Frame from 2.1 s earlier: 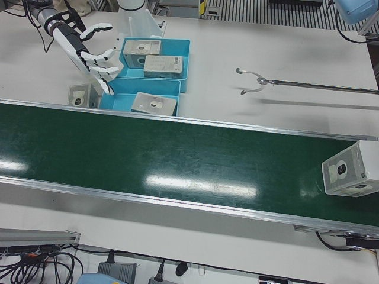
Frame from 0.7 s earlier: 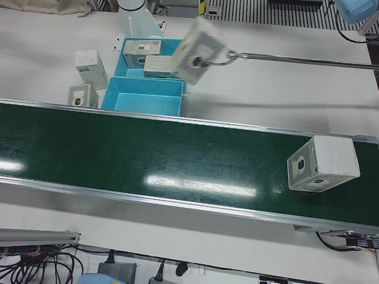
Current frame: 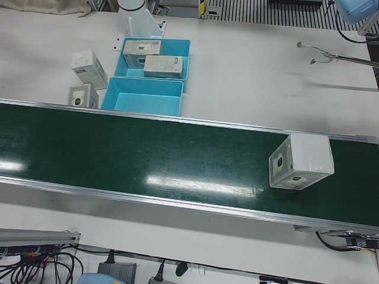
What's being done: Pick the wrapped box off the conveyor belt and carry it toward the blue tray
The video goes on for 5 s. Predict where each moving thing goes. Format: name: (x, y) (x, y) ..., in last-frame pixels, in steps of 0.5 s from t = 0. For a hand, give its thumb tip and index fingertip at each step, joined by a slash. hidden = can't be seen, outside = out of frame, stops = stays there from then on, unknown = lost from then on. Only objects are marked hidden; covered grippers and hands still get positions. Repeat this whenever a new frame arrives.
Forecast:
white wrapped box: (301, 161) (288, 160) (278, 158) (261, 156) (244, 154) (231, 153) (219, 152) (204, 150) (187, 148) (169, 146) (153, 144)
white wrapped box: (89, 70) (91, 70) (91, 70) (193, 84) (296, 98) (330, 114) (344, 130) (347, 134) (347, 134) (349, 135) (352, 136)
white wrapped box: (163, 67) (163, 67) (163, 67) (163, 67) (163, 67) (163, 67) (163, 67) (183, 43) (218, 39) (272, 89) (319, 121)
metal reacher tool with green handle: (374, 64) (314, 68) (232, 67) (296, 73) (362, 79) (346, 69) (306, 54) (299, 36) (306, 33) (318, 61) (326, 80)
human hand: outside outside (312, 67)/(308, 83) outside outside outside outside outside outside outside (371, 93)/(359, 91)

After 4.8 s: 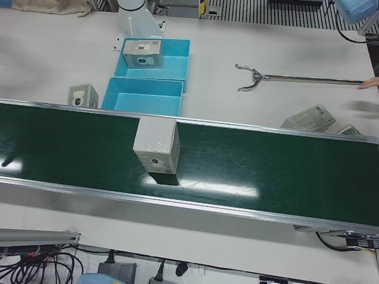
white wrapped box: (157, 144) (146, 143) (134, 142) (122, 141) (106, 139) (88, 137) (78, 136) (67, 134) (53, 133) (39, 131) (27, 129)
white wrapped box: (349, 136) (357, 134) hidden hidden hidden hidden hidden hidden hidden hidden hidden
white wrapped box: (309, 122) (341, 118) (361, 119) (373, 123) stops
human hand: (370, 86)/(358, 88) (373, 106)/(360, 98) outside outside outside outside outside outside outside outside outside

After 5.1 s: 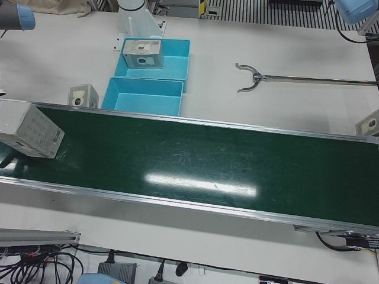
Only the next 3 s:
white wrapped box: (24, 128) (11, 127) (9, 118) (7, 109) (41, 74) (74, 48) (104, 71)
white wrapped box: hidden hidden hidden hidden hidden (376, 183) (369, 179)
white five-fingered robot hand: (5, 93)/(0, 130) (11, 96)/(0, 133) (9, 94)/(1, 131) (8, 92)/(2, 128) (44, 56)/(33, 84) (78, 24)/(63, 46) (93, 18)/(80, 45)

